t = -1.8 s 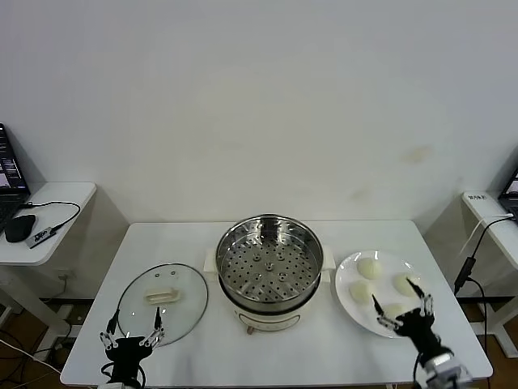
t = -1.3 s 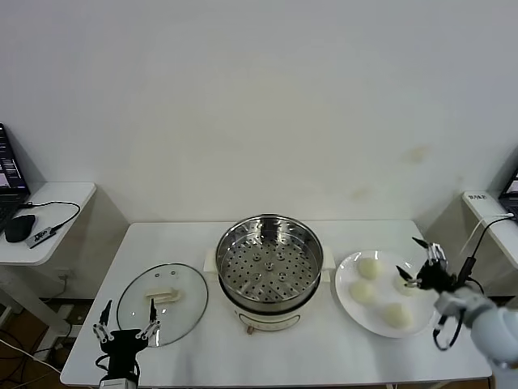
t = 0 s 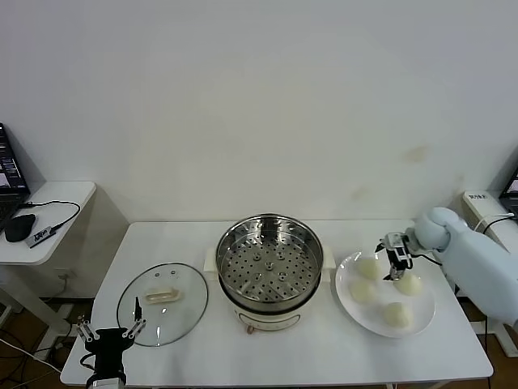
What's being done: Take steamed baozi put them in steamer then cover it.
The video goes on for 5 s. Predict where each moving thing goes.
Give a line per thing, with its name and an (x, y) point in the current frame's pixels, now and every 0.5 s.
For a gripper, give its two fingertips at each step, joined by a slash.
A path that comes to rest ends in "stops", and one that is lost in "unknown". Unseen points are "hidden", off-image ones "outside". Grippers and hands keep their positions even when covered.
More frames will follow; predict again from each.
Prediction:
white baozi: (370, 268) (370, 268) (369, 268) (371, 260) (360, 226) (313, 209) (273, 225) (263, 238) stops
robot's left gripper: (97, 296)/(139, 296) (96, 297)/(138, 296) (96, 297)/(138, 297) (100, 295)/(142, 295) (107, 289)/(148, 289) (101, 289)/(143, 289) (94, 289)/(137, 288) (94, 289)/(137, 288) (97, 289)/(140, 289) (99, 286)/(142, 286) (103, 280)/(145, 283)
robot's right gripper: (376, 254)/(382, 280) (370, 255)/(375, 278) (369, 261)/(374, 278) (373, 251)/(377, 267) (361, 211)/(366, 229) (302, 194)/(310, 213) (264, 224)/(278, 237) (255, 233)/(272, 242) (253, 235)/(277, 245) (268, 213)/(294, 231) (334, 215)/(351, 244)

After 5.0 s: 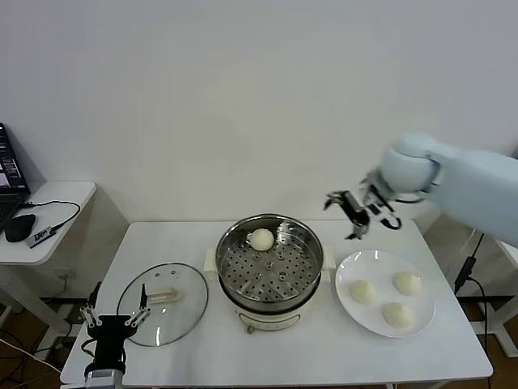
white baozi: (363, 292) (363, 292) (363, 292) (362, 291) (362, 288) (365, 270) (341, 232) (286, 228) (254, 248) (242, 264) (241, 264)
robot's right gripper: (334, 215)/(351, 244) (370, 253)/(381, 284) (373, 272)/(382, 301) (362, 277)/(369, 302) (360, 281)/(365, 300) (366, 262)/(371, 280) (347, 215)/(351, 235) (279, 215)/(283, 236) (250, 246)/(254, 266) (244, 252)/(248, 277) (258, 228)/(268, 257)

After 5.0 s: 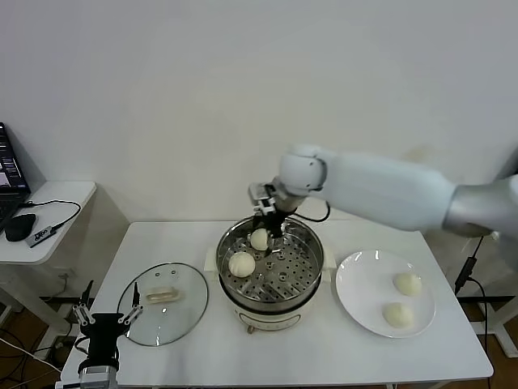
white baozi: (397, 315) (397, 315) (397, 315) (397, 315) (397, 315) (397, 315) (398, 305) (382, 260) (344, 226) (294, 238) (276, 266)
robot's left gripper: (95, 279)/(138, 281) (100, 280)/(142, 282) (107, 281)/(148, 285) (104, 284)/(145, 287) (99, 286)/(140, 289) (100, 286)/(141, 288) (100, 284)/(142, 287) (103, 280)/(144, 283) (98, 280)/(140, 283) (90, 283)/(133, 285) (89, 284)/(132, 285)
robot's right gripper: (258, 228)/(268, 257) (322, 228)/(335, 258) (386, 270)/(400, 302) (406, 295)/(419, 327) (396, 296)/(407, 326) (395, 302)/(402, 324) (395, 298)/(401, 316) (391, 256)/(395, 274) (345, 202)/(350, 220) (288, 230)/(299, 248) (269, 264)/(284, 277)

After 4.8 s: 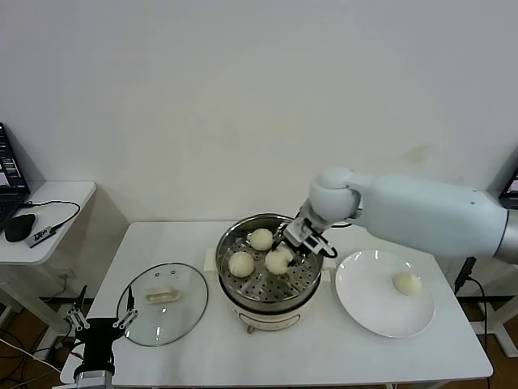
white baozi: (278, 261) (271, 273) (265, 283) stops
white baozi: (407, 284) (407, 284) (407, 284) (407, 284) (407, 284) (407, 284) (407, 284) (407, 284) (407, 284) (410, 272) (368, 237)
robot's left gripper: (89, 284)/(132, 285) (87, 284)/(130, 285) (89, 284)/(132, 285) (90, 281)/(132, 283) (98, 278)/(140, 281) (97, 281)/(139, 284) (94, 284)/(136, 287) (93, 284)/(135, 287) (93, 284)/(135, 287) (94, 281)/(136, 284) (97, 276)/(139, 279)
robot's right gripper: (274, 253)/(288, 269) (262, 275)/(278, 287) (258, 268)/(285, 285) (282, 230)/(305, 256) (355, 228)/(367, 259) (399, 254)/(408, 284) (413, 267)/(419, 295) (408, 269)/(412, 295) (408, 274)/(411, 293) (410, 264)/(413, 281) (379, 224)/(382, 243)

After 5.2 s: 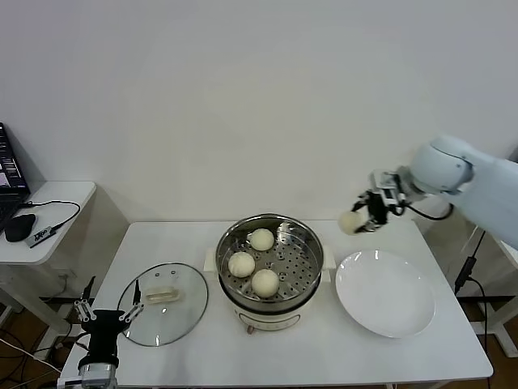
white baozi: (351, 223) (301, 235) (293, 247) (288, 254) stops
robot's left gripper: (97, 275)/(139, 279) (93, 278)/(135, 281) (91, 279)/(134, 282) (94, 279)/(136, 281) (97, 277)/(139, 280) (98, 278)/(139, 281) (107, 274)/(143, 283) (143, 279)/(156, 299) (155, 281)/(160, 301) (158, 268)/(162, 289) (159, 263)/(163, 282)
robot's right gripper: (354, 214)/(356, 233) (304, 226)/(306, 246) (294, 246)/(295, 265) (290, 241)/(289, 266) (290, 220)/(284, 250) (302, 190)/(282, 216) (378, 222)/(347, 233) (444, 266)/(408, 268) (457, 283)/(419, 283) (456, 287)/(419, 287) (451, 291)/(414, 291)

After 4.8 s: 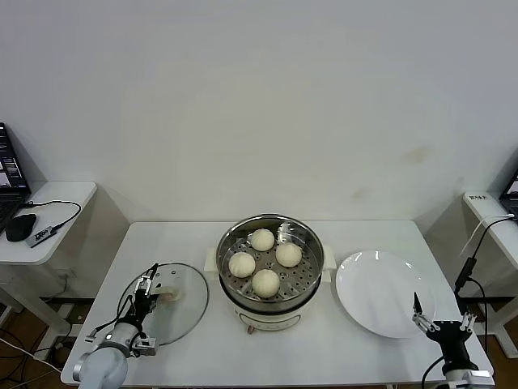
glass lid with cream handle: (163, 305) (164, 301) (162, 302) (140, 288) (148, 271) (185, 254) (229, 249) (258, 253) (270, 257) stops
robot's left gripper: (159, 263)/(163, 283) (161, 267)/(164, 281) (162, 273)/(163, 275) (146, 262)/(146, 263) (128, 234)/(130, 236) (180, 217)/(181, 219) (231, 213)/(231, 215) (263, 215)/(263, 217) (270, 219)/(270, 222) (269, 223)/(270, 225) (269, 221)/(269, 228)
robot's right gripper: (454, 290)/(416, 290) (449, 292)/(412, 292) (446, 293)/(409, 293) (441, 291)/(404, 293) (430, 291)/(395, 294) (418, 292)/(383, 296) (409, 294)/(375, 299) (406, 296)/(373, 302) (404, 298)/(371, 304) stops

